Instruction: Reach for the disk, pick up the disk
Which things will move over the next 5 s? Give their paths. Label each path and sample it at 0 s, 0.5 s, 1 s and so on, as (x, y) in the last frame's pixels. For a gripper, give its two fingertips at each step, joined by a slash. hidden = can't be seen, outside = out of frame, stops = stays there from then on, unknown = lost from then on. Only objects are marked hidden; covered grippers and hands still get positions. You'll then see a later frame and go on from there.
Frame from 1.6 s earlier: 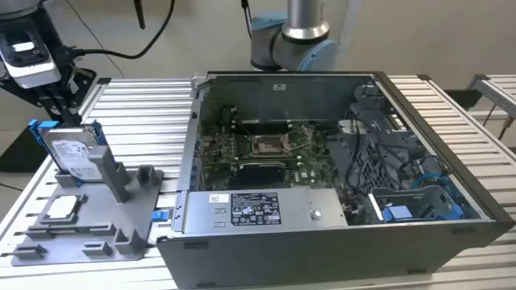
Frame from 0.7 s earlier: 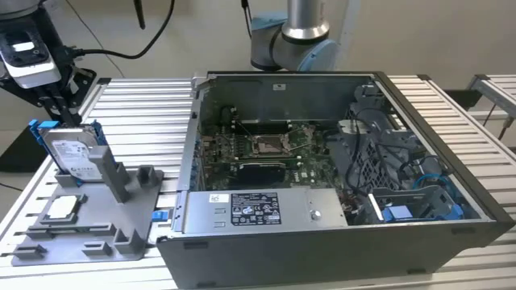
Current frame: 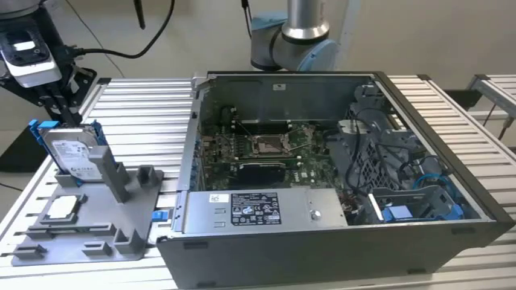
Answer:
gripper: (75, 123)/(75, 123) (78, 118)/(78, 118) (74, 115)/(74, 115) (62, 115)/(62, 115) (48, 116)/(48, 116) (42, 116)/(42, 116) stops

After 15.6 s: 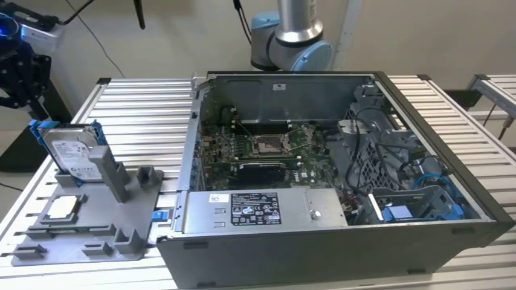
gripper: (41, 119)/(41, 119) (41, 119)/(41, 119) (41, 119)/(41, 119) (40, 119)/(40, 119) (41, 119)/(41, 119) (45, 110)/(33, 124) (50, 99)/(21, 130) (50, 99)/(22, 130) (51, 100)/(22, 131) (52, 101)/(24, 132) (54, 103)/(27, 134)

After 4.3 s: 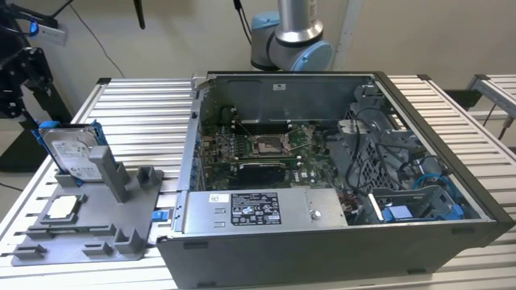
gripper: (51, 100)/(23, 132) (53, 102)/(25, 133) (55, 105)/(29, 136) (56, 109)/(32, 140) (58, 113)/(35, 144) (59, 116)/(38, 147) (60, 118)/(40, 149) stops

